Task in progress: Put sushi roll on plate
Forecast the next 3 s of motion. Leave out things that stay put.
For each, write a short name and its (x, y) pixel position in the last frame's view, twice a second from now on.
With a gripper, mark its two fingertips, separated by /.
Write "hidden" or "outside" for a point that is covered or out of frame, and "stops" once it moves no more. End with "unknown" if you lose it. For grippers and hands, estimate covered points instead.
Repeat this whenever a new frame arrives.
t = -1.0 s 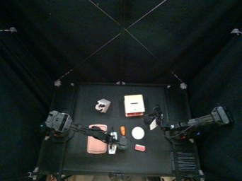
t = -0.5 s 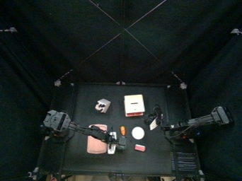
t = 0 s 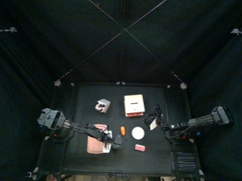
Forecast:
dark green sushi roll: (116, 145) (107, 142) (101, 141) (99, 141) stops
robot's left gripper: (114, 144)/(113, 151) (105, 141)/(104, 148) (99, 139)/(98, 146) (98, 138)/(98, 145) stops

